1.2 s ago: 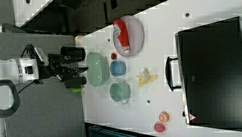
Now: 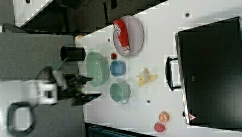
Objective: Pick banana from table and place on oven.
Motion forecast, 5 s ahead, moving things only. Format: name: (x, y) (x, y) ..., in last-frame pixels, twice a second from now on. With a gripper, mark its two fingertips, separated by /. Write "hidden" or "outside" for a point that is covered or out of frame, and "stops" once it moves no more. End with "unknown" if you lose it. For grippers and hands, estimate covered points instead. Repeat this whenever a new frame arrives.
peeled toy banana: (146, 78) (146, 78) (146, 78) (145, 78) (144, 77) (137, 75) (120, 72) (111, 71) (121, 71) (172, 76) (202, 74)
black robot gripper: (93, 79)/(101, 94) (114, 74)/(123, 88) (134, 70)/(143, 83) (140, 77)/(148, 88) (142, 79)/(147, 85) (137, 78)/(140, 81) (121, 76)/(124, 79) (111, 75)/(115, 80) (121, 77)/(125, 82) (170, 82)/(174, 89) (195, 81)/(201, 90)

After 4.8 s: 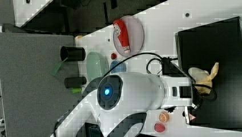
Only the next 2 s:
black robot gripper: (200, 86)/(204, 93) (174, 80)/(182, 92) (139, 79)/(151, 94) (101, 78)/(115, 97) (70, 79)/(80, 100)

